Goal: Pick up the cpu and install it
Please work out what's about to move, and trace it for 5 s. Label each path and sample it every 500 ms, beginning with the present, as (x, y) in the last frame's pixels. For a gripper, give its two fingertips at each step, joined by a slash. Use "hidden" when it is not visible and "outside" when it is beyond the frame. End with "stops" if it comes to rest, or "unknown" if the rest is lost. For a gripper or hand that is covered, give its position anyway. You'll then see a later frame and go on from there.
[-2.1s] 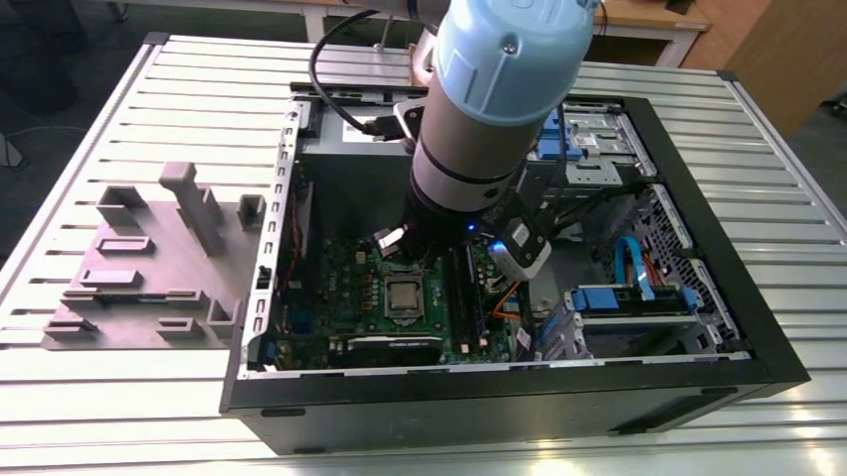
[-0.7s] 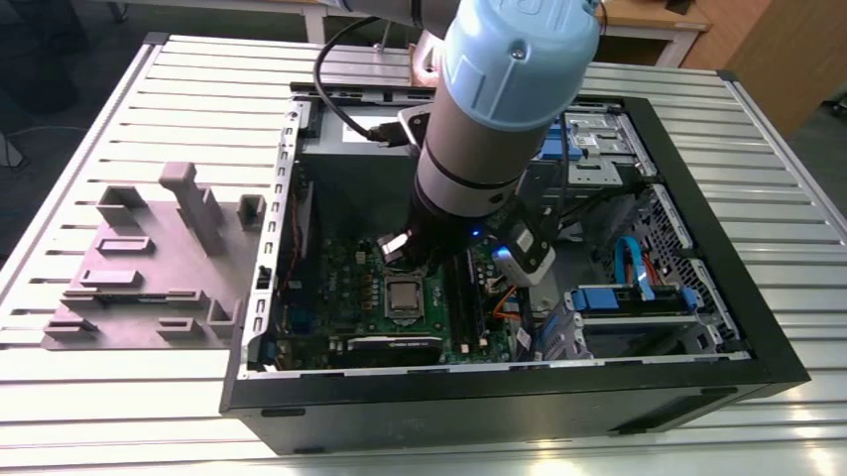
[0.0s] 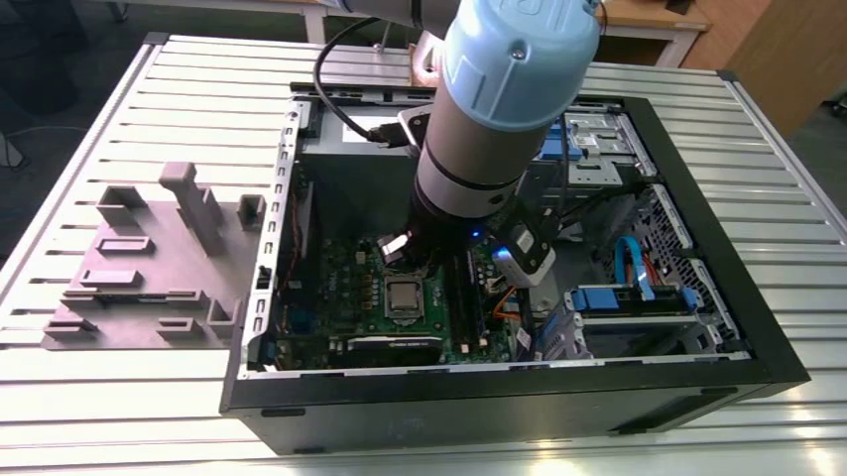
gripper: (432, 275)/(432, 275) (432, 275)/(432, 275) (432, 276)/(432, 276) (432, 277)/(432, 277) (432, 280)/(432, 280) (432, 284)/(432, 284) (432, 286)/(431, 286) (432, 287)/(431, 287) (432, 290)/(432, 290) stops

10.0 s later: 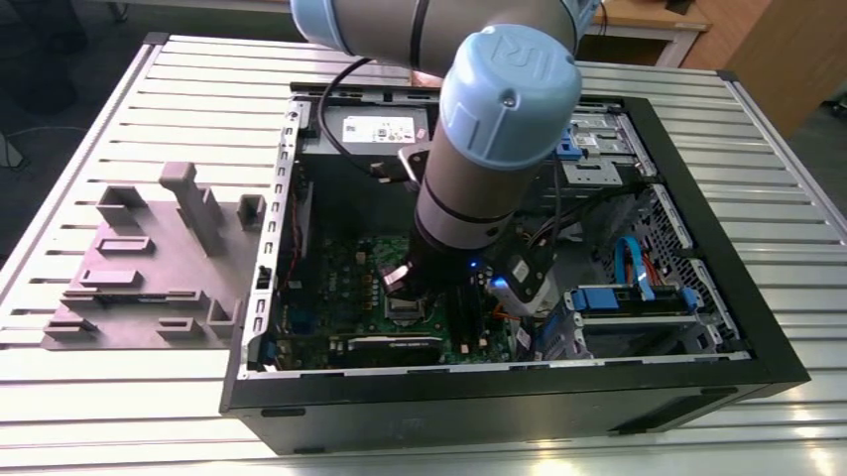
gripper: (433, 306)/(433, 306) (435, 307)/(434, 307) (437, 308)/(437, 308) (437, 308)/(437, 308) (437, 308)/(437, 308) (437, 304)/(437, 304) (439, 298)/(438, 299) (439, 295)/(439, 295) (434, 294)/(434, 294) (422, 293)/(422, 293) (415, 293)/(414, 293)

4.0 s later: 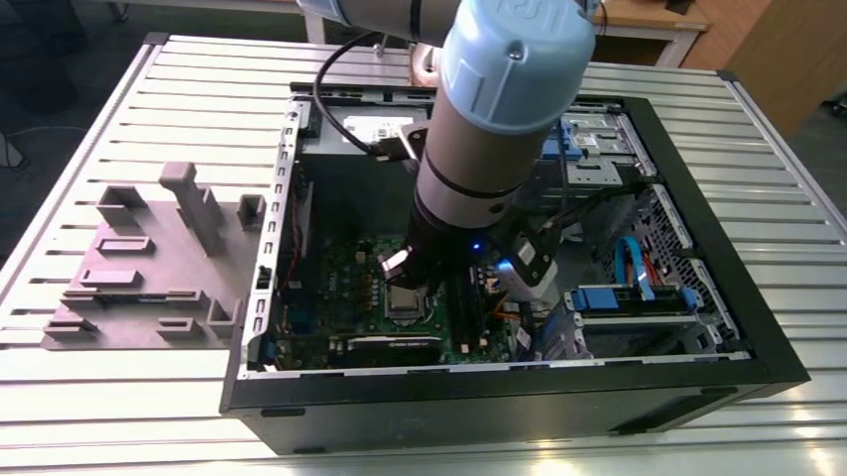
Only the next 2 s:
gripper: (434, 294)/(434, 294) (422, 293)/(422, 293) (415, 293)/(414, 293) (415, 289)/(415, 289) (416, 286)/(416, 286)

